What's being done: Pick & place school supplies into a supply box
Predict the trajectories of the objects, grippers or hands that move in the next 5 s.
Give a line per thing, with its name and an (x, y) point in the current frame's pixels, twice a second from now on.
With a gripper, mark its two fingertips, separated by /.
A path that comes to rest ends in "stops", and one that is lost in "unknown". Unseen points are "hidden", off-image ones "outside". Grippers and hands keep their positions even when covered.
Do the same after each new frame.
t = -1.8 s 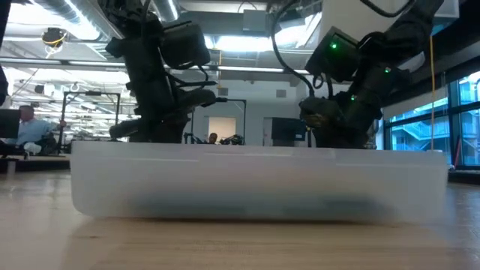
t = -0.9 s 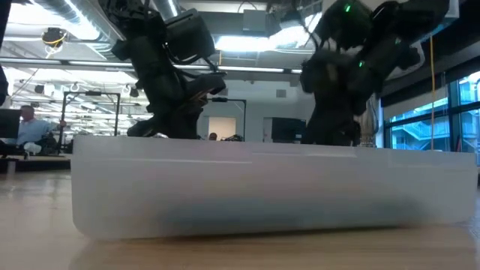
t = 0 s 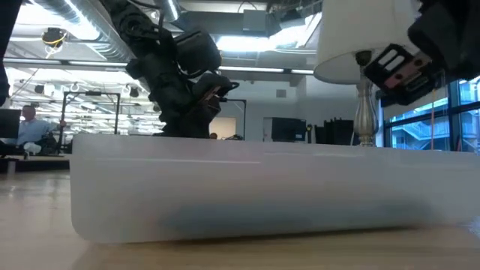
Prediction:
translucent supply box with pink lid: (275, 185) (275, 185) (279, 185) (277, 170) (267, 151) (261, 134) (273, 128) (291, 109) (300, 100) (294, 150) (293, 163)
robot's left gripper: (211, 162)/(211, 162) (210, 161)/(211, 161) (213, 154)/(214, 154) (242, 119)/(243, 119) (253, 65)/(253, 65) (222, 91)/(222, 91) (228, 89)/(228, 89) (237, 85)/(237, 85) (239, 87)/(240, 87) (237, 94)/(238, 94) (234, 82)/(235, 82)
robot's right gripper: (462, 71)/(461, 72) (472, 156)/(471, 157) (402, 208)/(402, 208) (374, 194)/(374, 194) (347, 193)/(347, 193) (327, 187)/(327, 187) (359, 132)/(359, 132) (418, 59)/(417, 59) (477, 62)/(477, 62) outside outside

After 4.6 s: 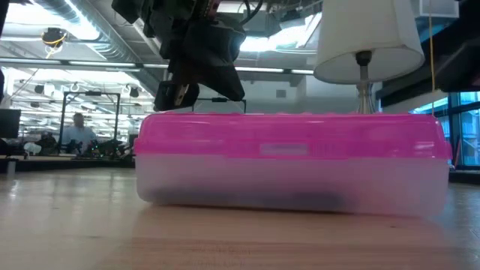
translucent supply box with pink lid: (293, 163) (293, 163) (293, 164) (280, 165) stops
robot's left gripper: (238, 95)/(238, 94) (232, 73)/(232, 73) (221, 123)/(222, 123) (224, 143)/(224, 142) (233, 29)/(233, 28) outside outside outside outside outside (133, 23)/(132, 22)
robot's right gripper: outside (445, 64)/(445, 64) (335, 127)/(335, 127) (318, 155)/(318, 155) (321, 19)/(321, 19) outside outside outside outside outside outside

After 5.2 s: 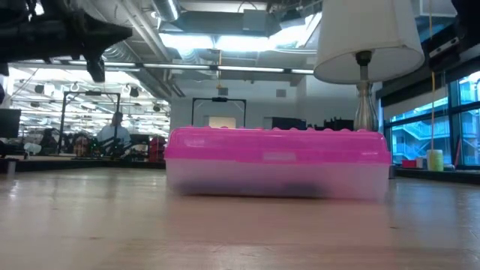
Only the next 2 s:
robot's left gripper: (134, 32)/(134, 32) (135, 44)/(135, 44) stops
robot's right gripper: outside (448, 9)/(442, 14) (448, 21)/(442, 26) stops

